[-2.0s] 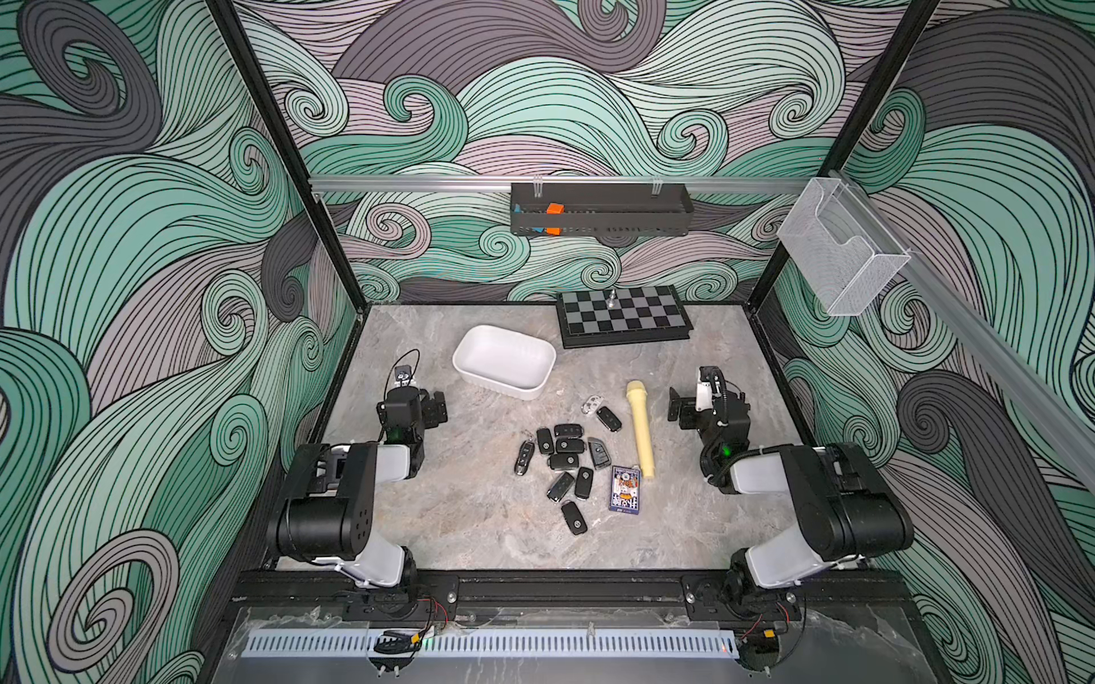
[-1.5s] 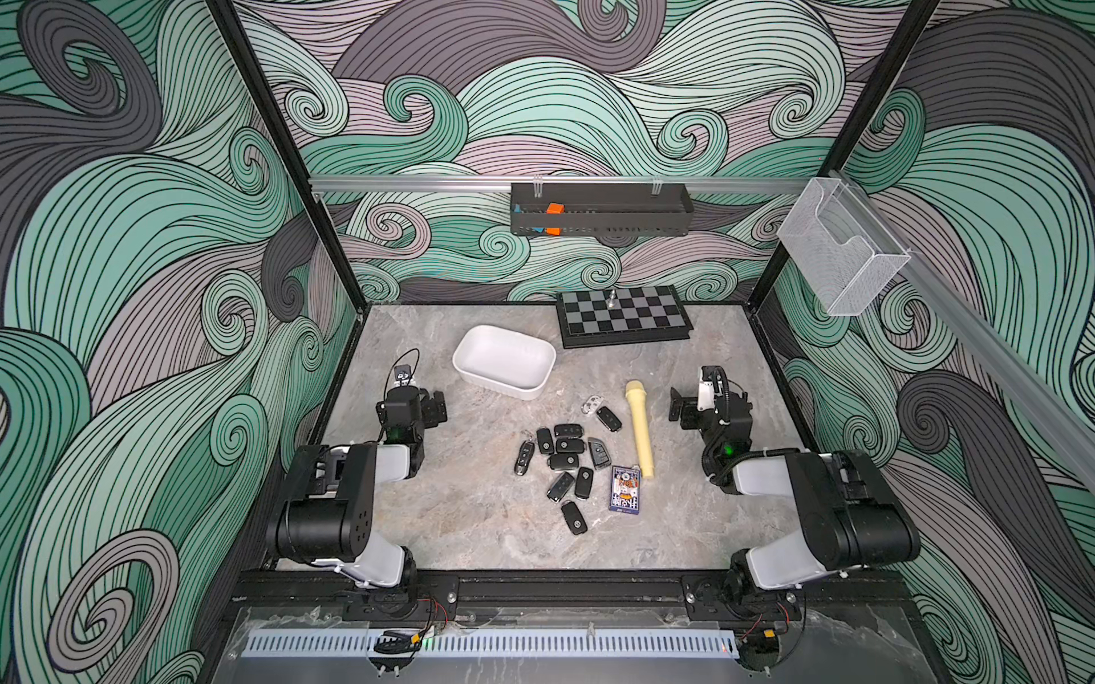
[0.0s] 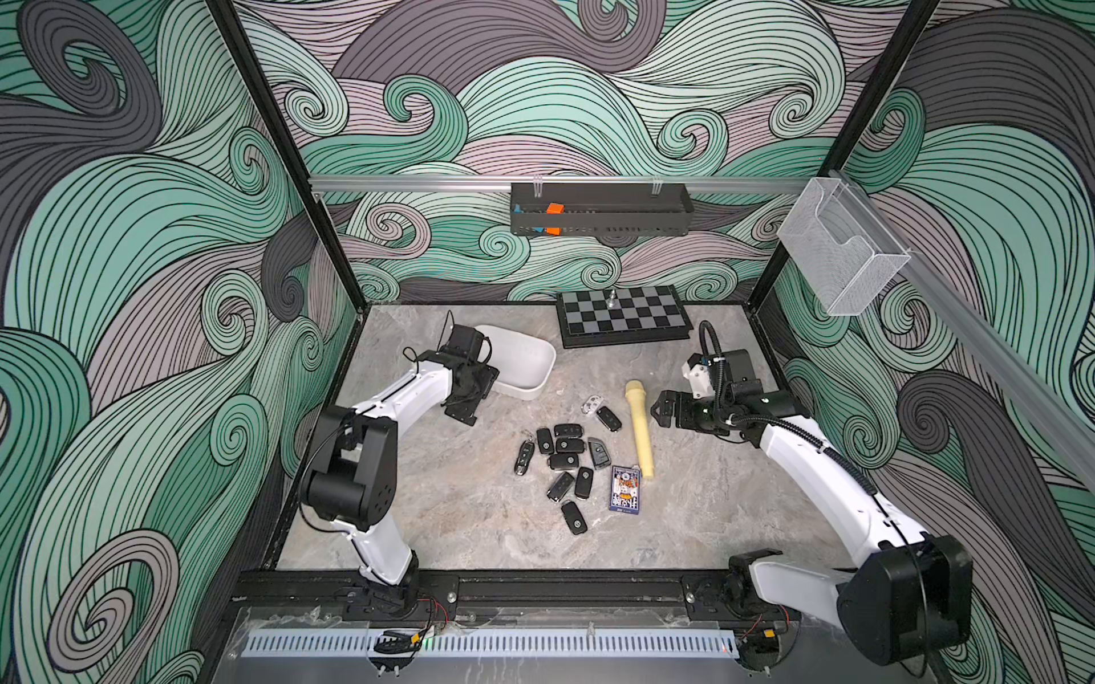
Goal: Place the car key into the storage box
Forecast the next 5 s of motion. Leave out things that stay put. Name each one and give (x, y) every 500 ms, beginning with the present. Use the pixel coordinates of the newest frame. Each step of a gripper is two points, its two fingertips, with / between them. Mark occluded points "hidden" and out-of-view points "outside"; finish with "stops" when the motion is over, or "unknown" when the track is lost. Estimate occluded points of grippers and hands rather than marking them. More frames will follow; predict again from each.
white storage box: (505, 361) (505, 363) (506, 366) (511, 376) (517, 386) stops
plain black car key: (609, 419) (609, 419) (609, 419) (609, 419) (609, 419) (609, 419) (609, 419) (608, 419) (603, 417) (580, 410) (558, 403)
robot's left gripper: (474, 415)/(491, 382) (487, 396)/(497, 375) (493, 398)/(495, 395) (482, 407)/(485, 405) (484, 406)/(490, 404) (486, 401)/(506, 393) (457, 414)/(493, 393) (452, 446)/(487, 419) (449, 448)/(483, 420) (445, 450)/(479, 421) (447, 457)/(479, 427)
robot's right gripper: (652, 411)/(692, 418) (649, 419)/(688, 427) (647, 419)/(684, 427) (641, 428)/(678, 435) (624, 443)/(660, 445) (603, 427)/(633, 423) (596, 422)/(624, 415) (595, 421)/(618, 411) (601, 425)/(617, 418) (603, 422)/(616, 418) (564, 401)/(576, 397)

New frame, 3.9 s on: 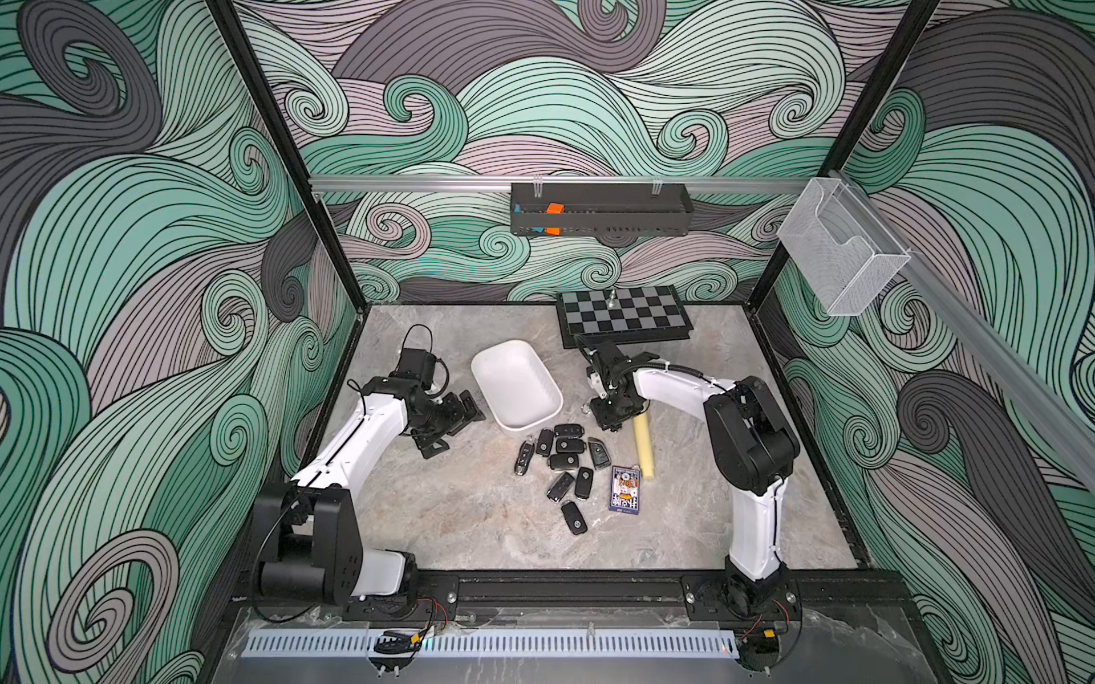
plain black car key: (607, 419) (585, 412) (562, 404) (544, 398) stops
robot's right gripper: (600, 424)/(618, 416) (603, 425)/(616, 420) (577, 404)/(590, 401) (530, 403)/(542, 399) (534, 396)/(547, 389) (536, 399)/(552, 390) (529, 384)/(552, 376) (568, 389)/(604, 388) (584, 399)/(616, 405) (580, 399)/(607, 404) (583, 403)/(602, 407)

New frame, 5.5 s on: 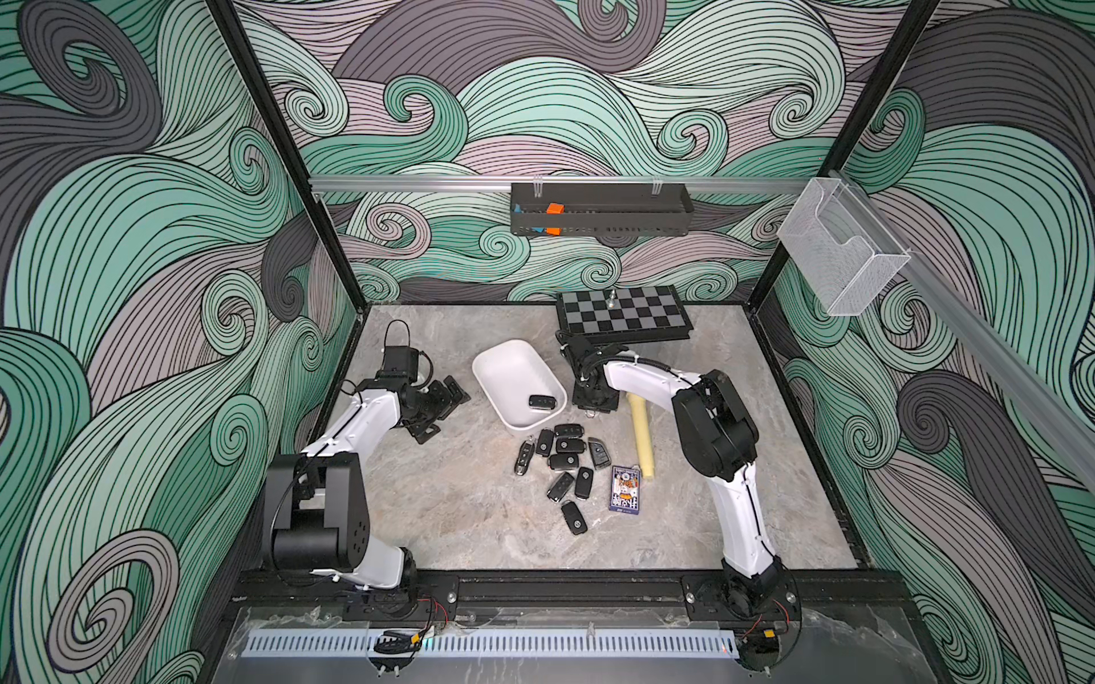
white storage box: (518, 385) (518, 385) (523, 384) (536, 381) (551, 378) stops
plain black car key: (542, 402) (542, 402) (542, 402) (553, 400) (568, 397) stops
small silver-white key: (592, 405) (607, 405) (610, 407) (607, 408) (593, 405) (569, 404) (551, 404) stops
robot's left gripper: (440, 428)/(468, 398) (453, 409)/(476, 379) (474, 403)/(495, 374) (504, 394)/(527, 369) (516, 388)/(539, 363) (474, 412)/(501, 385) (457, 442)/(489, 416) (450, 457)/(486, 434) (453, 462)/(491, 442) (467, 470)/(507, 456) (489, 471)/(526, 461)
robot's right gripper: (589, 405)/(601, 407) (602, 398)/(615, 398) (605, 393)/(618, 392) (602, 401)/(615, 400) (579, 390)/(591, 389) (544, 395)/(556, 393) (539, 401)/(551, 398) (543, 396)/(560, 388) (536, 383)/(574, 368) (574, 419)/(613, 404) (598, 463)/(637, 450)

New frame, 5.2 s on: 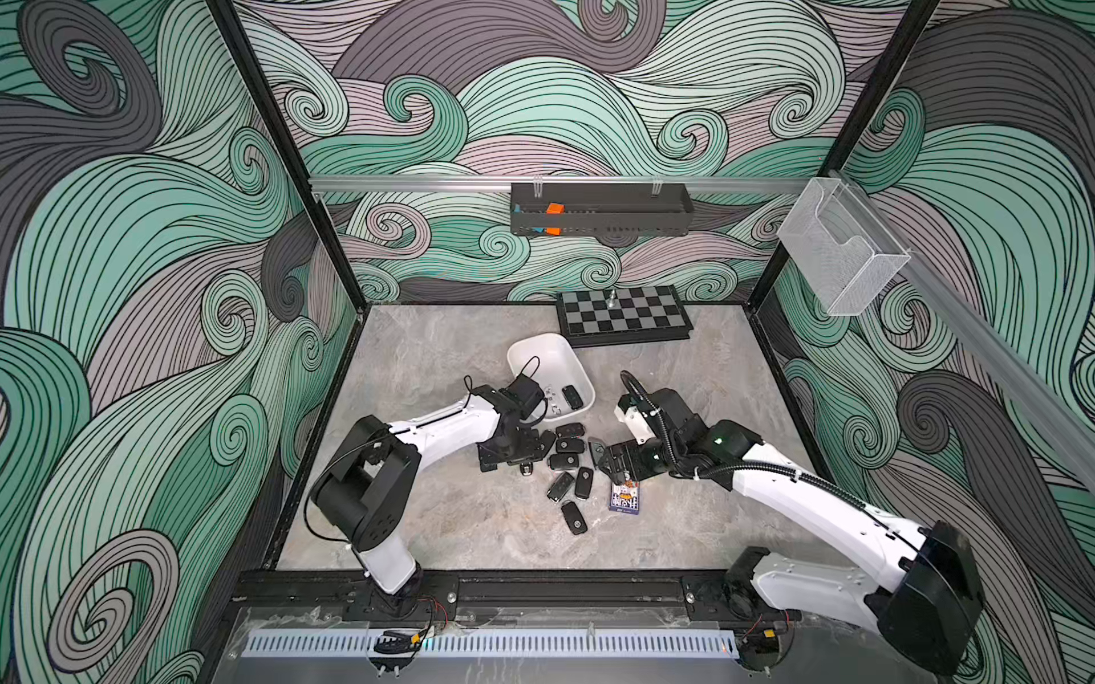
slim black and silver car key: (525, 457) (525, 457) (523, 457) (523, 455) (531, 420) (545, 374) (533, 377) stops
robot's left gripper: (498, 466)/(534, 459) (509, 464)/(537, 458) (515, 460)/(532, 458) (517, 458)/(531, 455) (527, 417)/(541, 414) (540, 370)/(553, 369) (527, 378)/(539, 378) (528, 384)/(542, 383) (525, 382)/(545, 379) (493, 424)/(528, 415) (488, 462)/(525, 442)

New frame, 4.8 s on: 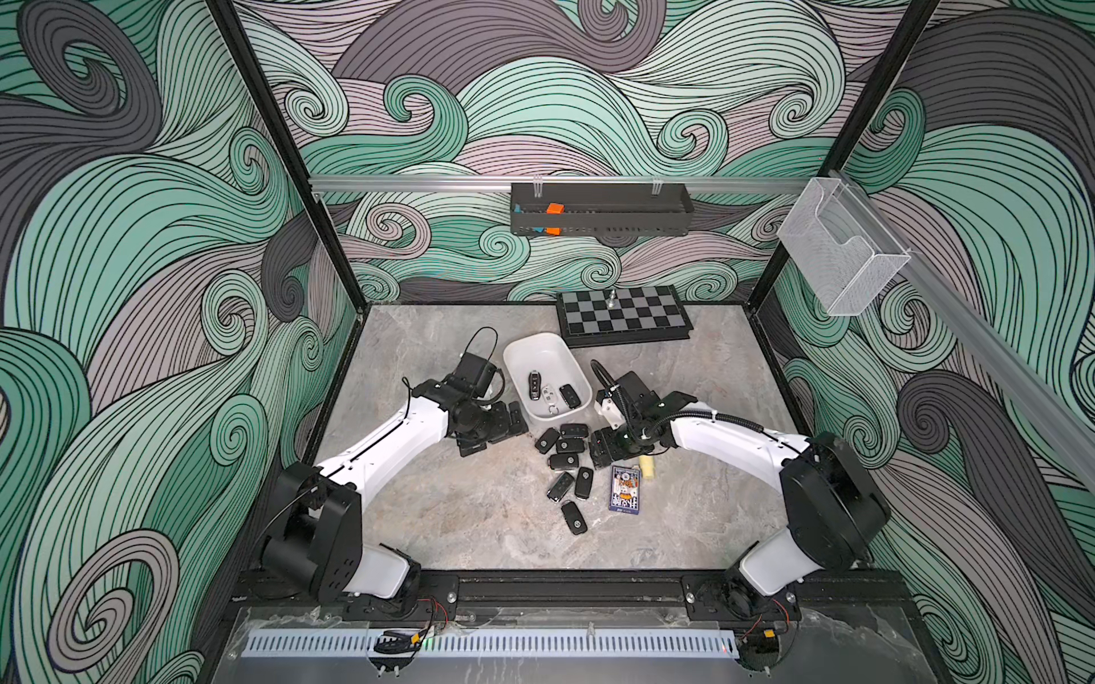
grey-buttoned car key: (599, 451) (599, 451) (599, 451) (600, 451) (604, 444) (597, 421) (577, 398) (557, 375) stops
robot's left gripper: (488, 446)/(527, 430) (486, 468)/(521, 446) (485, 467)/(520, 443) (485, 466)/(519, 442) (483, 464)/(516, 438) (475, 452)/(505, 425) (456, 459)/(486, 431) (448, 465)/(480, 438) (445, 465)/(478, 439) (444, 464)/(478, 439) (451, 479)/(484, 455)
robot's right gripper: (591, 457)/(618, 449) (591, 463)/(614, 454) (594, 463)/(616, 454) (595, 461)/(611, 454) (600, 451)/(615, 445) (584, 414)/(600, 409) (550, 384)/(565, 380) (547, 374)/(561, 371) (547, 379)/(562, 376) (546, 376)/(570, 373) (571, 406)/(602, 404)

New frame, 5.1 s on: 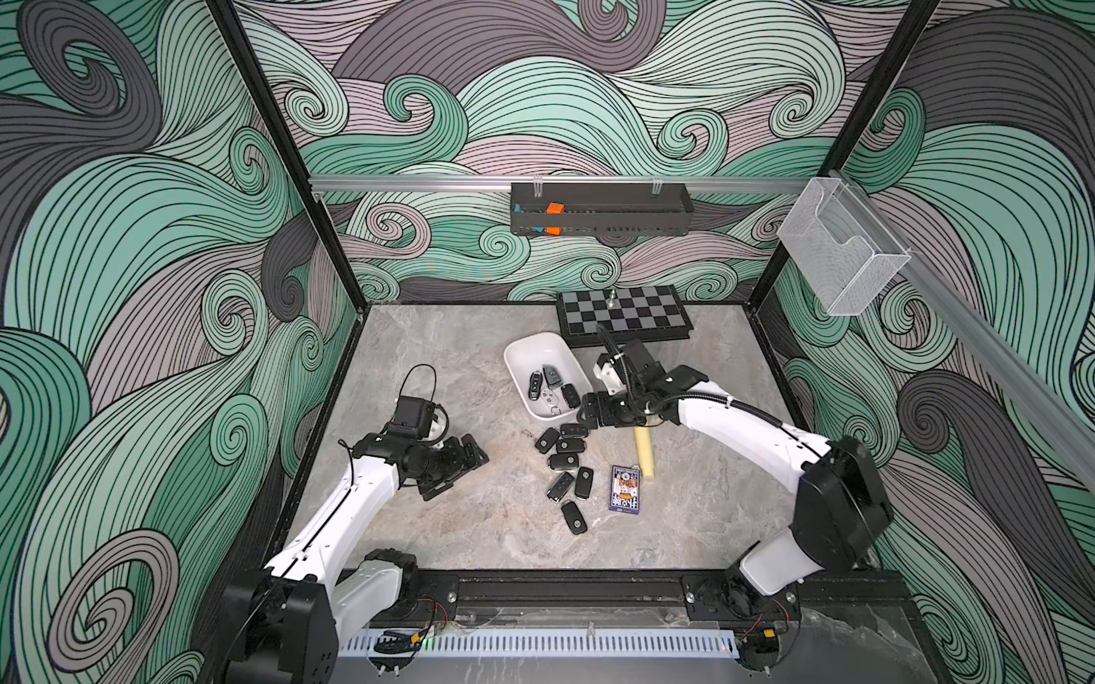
black car key with logo: (573, 516) (573, 516) (573, 516) (573, 516) (574, 516) (576, 513) (579, 460) (553, 374) (526, 361) (523, 368) (522, 369)
robot's left gripper: (454, 483)/(487, 461) (473, 494)/(508, 472) (478, 500)/(511, 472) (474, 505)/(505, 474) (472, 509)/(503, 476) (466, 507)/(497, 474) (470, 451)/(498, 419) (474, 421)/(503, 394) (463, 429)/(496, 405) (467, 427)/(498, 402) (465, 436)/(498, 413)
robot's right gripper: (577, 419)/(609, 418) (590, 491)/(620, 483) (574, 537)/(603, 514) (568, 532)/(592, 511) (569, 525)/(582, 513) (567, 517)/(579, 507) (573, 446)/(586, 439) (544, 372)/(556, 369) (518, 361)/(530, 359) (519, 370)/(533, 370) (520, 362)/(542, 363)

